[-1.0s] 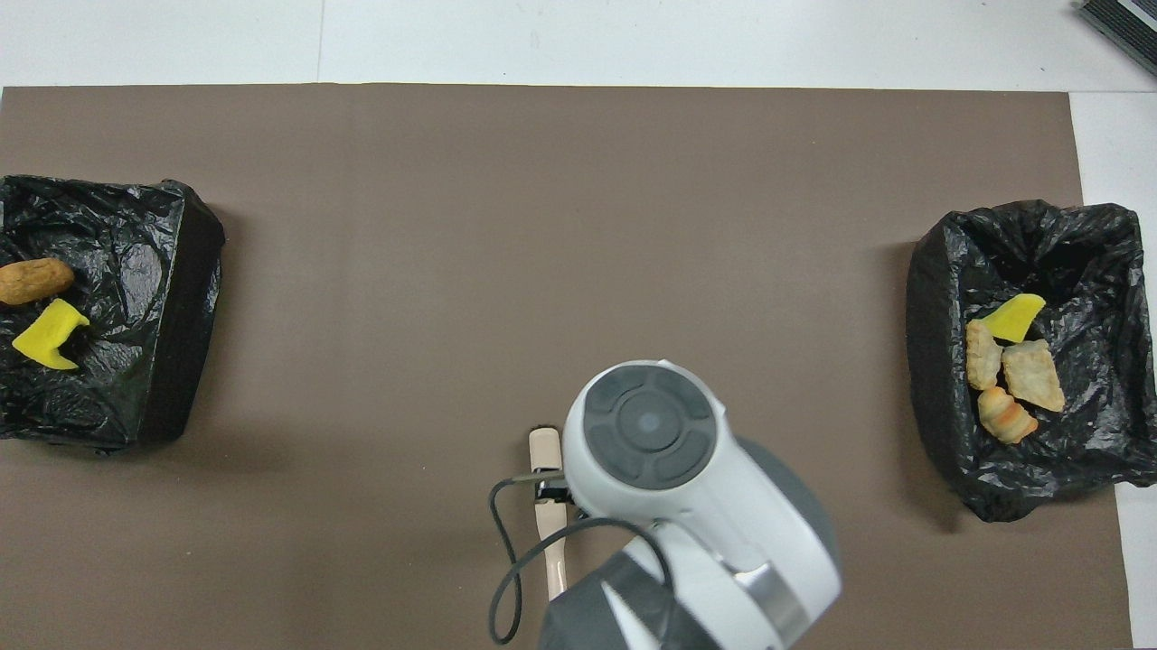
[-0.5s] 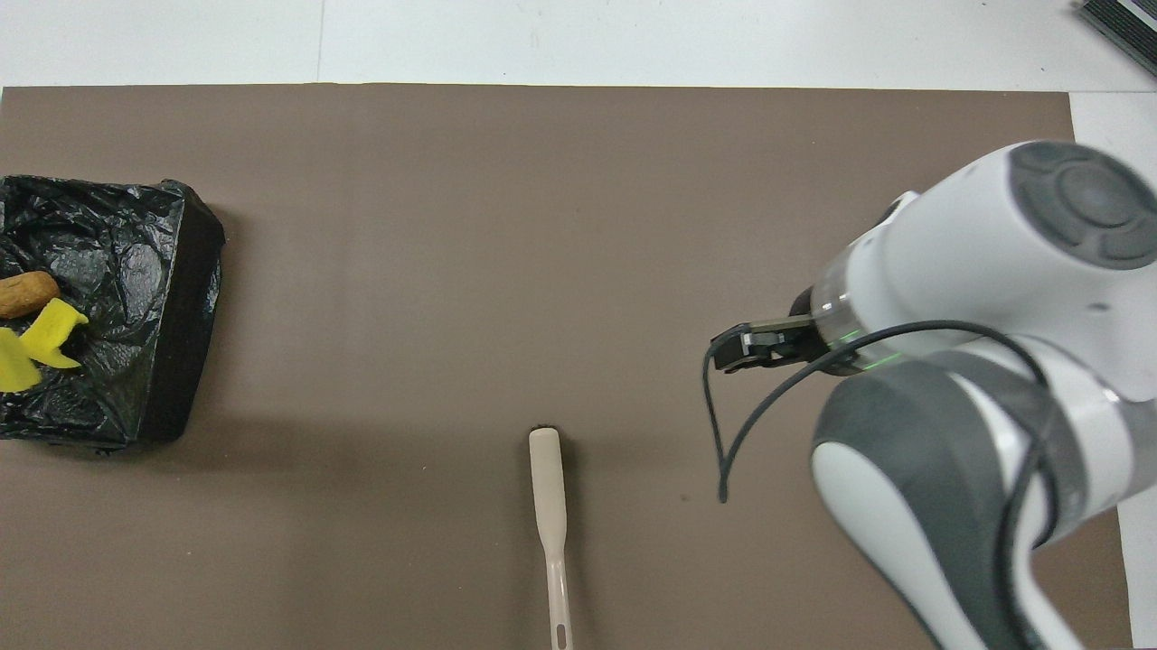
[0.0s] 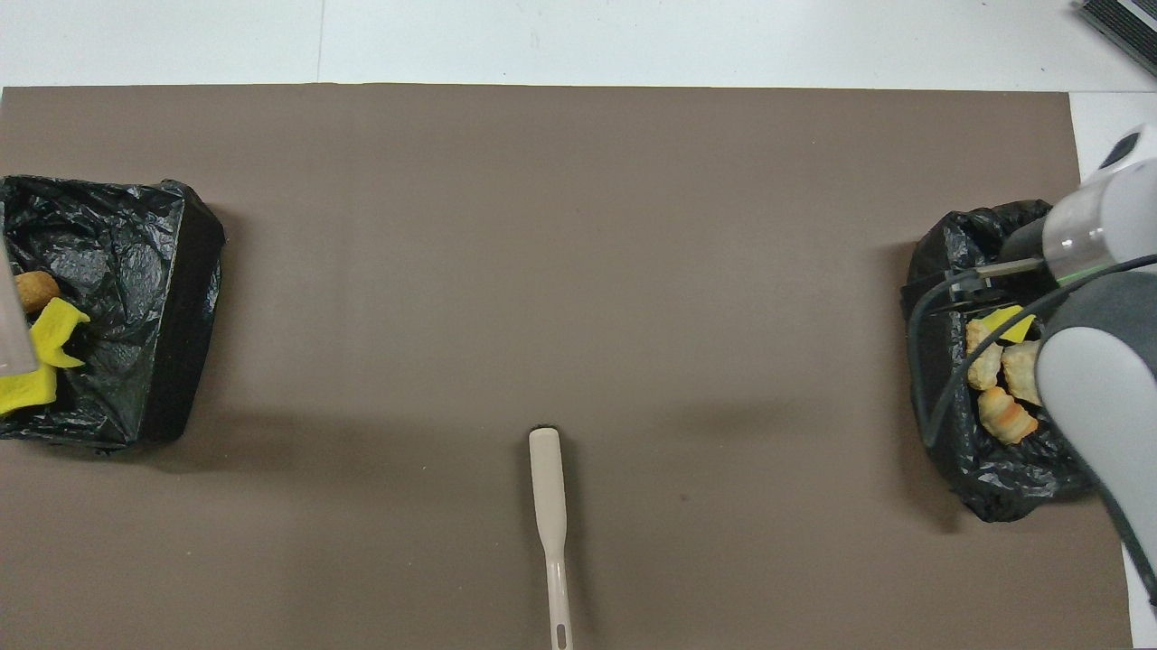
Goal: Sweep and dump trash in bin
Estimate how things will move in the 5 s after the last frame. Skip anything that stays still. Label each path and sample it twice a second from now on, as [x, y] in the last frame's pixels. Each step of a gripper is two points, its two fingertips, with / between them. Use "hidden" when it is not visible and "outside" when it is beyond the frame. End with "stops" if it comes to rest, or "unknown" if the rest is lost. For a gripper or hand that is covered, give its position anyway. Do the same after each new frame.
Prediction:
beige dustpan: [4, 316] [119, 251] [248, 240] [455, 233] [518, 240] [558, 255] stops
robot's left gripper: outside [18, 324]/outside [279, 315]/[253, 303] [472, 313]/[448, 310] [543, 320]/[520, 320] [564, 328]/[541, 327] [561, 313]/[503, 310] [422, 267]/[340, 257] [187, 295]/[80, 270] [81, 310]/outside [72, 326]/outside
robot's right gripper: [1003, 296]/[916, 306] [1091, 315]/[997, 317] stops

